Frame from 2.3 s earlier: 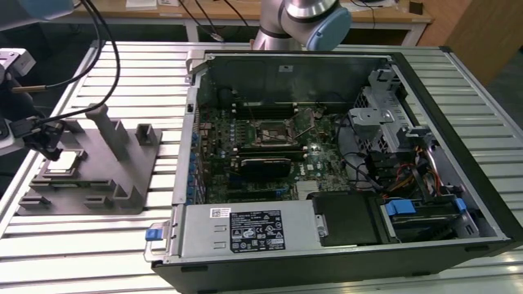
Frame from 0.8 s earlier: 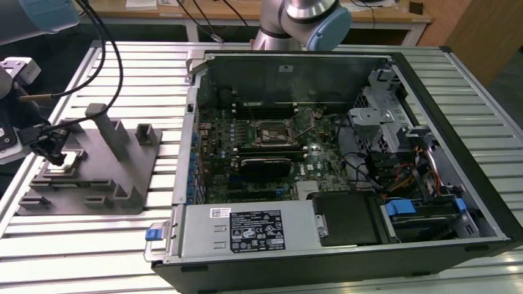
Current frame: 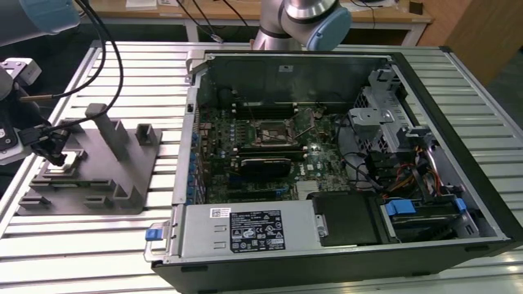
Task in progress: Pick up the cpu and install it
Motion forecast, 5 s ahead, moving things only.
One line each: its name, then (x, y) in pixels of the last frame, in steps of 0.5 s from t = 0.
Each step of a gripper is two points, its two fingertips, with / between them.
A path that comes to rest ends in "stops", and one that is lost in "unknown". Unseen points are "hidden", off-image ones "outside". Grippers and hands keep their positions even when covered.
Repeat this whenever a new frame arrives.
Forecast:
gripper: (69, 174)/(68, 174) (69, 175)/(69, 175) (71, 175)/(66, 175) (76, 175)/(61, 175) (80, 174)/(57, 174) (82, 174)/(55, 175) stops

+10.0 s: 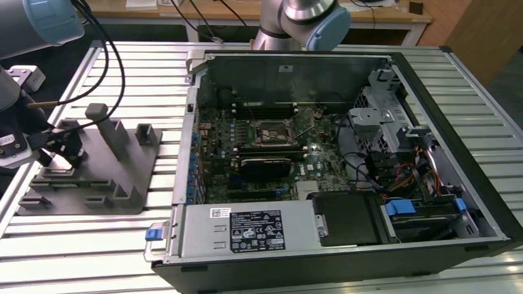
square silver CPU: (63, 162) (63, 162) (63, 161) (62, 161) (59, 158) (56, 154) (52, 151) (49, 149) (46, 146) (43, 142) (40, 138)
gripper: (84, 175)/(58, 176) (83, 176)/(59, 176) (82, 176)/(60, 176) (82, 175)/(60, 175) (80, 173)/(57, 173) (77, 170)/(55, 171) (75, 168)/(52, 168) (73, 165)/(50, 165) (70, 161)/(47, 162) (68, 158)/(44, 158) (65, 154)/(41, 155)

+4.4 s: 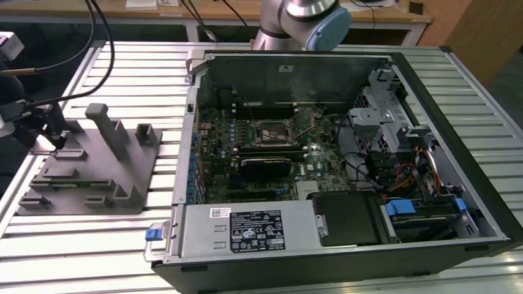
square silver CPU: (44, 143) (41, 139) (37, 135) (34, 131) (31, 127) (28, 123) (25, 117) (21, 112) (18, 107) (15, 102) (11, 97)
gripper: (68, 158)/(44, 159) (65, 155)/(41, 155) (63, 151)/(38, 152) (60, 147)/(35, 148) (58, 143)/(32, 144) (55, 139)/(30, 140) (53, 134)/(27, 135) (50, 130)/(24, 131) (48, 125)/(22, 126) (46, 120)/(19, 121) (43, 115)/(16, 116)

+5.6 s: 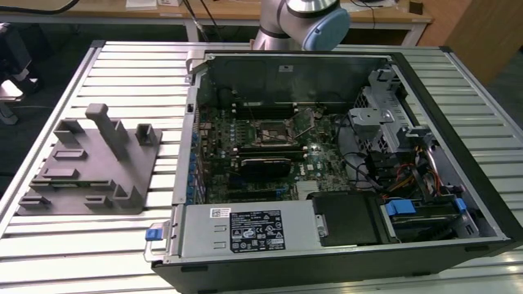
square silver CPU: (7, 91) (7, 91) (11, 90) (20, 90) (28, 90) (37, 89) (46, 89) (56, 89) (67, 89) (80, 88) (92, 88)
gripper: (40, 109)/(12, 111) (39, 108)/(12, 110) (41, 108)/(13, 110) (46, 108)/(19, 110) (54, 108)/(27, 109) (63, 108)/(36, 109) (72, 107)/(45, 109) (83, 107)/(55, 108) (94, 107)/(67, 108) (106, 106)/(79, 107) (117, 106)/(90, 107)

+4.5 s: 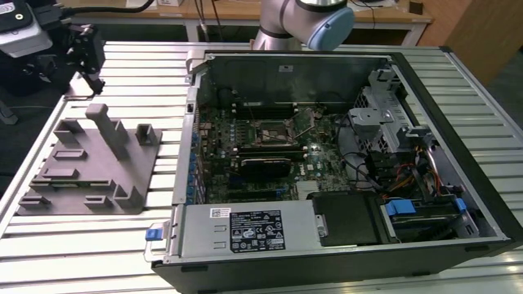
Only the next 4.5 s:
square silver CPU: (80, 88) (92, 88) (104, 88) (118, 88) (131, 88) (144, 88) (157, 87) (172, 87) (186, 87) (199, 87)
gripper: (106, 106)/(79, 107) (117, 106)/(90, 107) (128, 105)/(101, 107) (140, 105)/(113, 106) (153, 104)/(126, 106) (165, 104)/(138, 105) (178, 103)/(151, 104) (191, 103)/(165, 104) (203, 102)/(177, 103) (216, 102)/(189, 103)

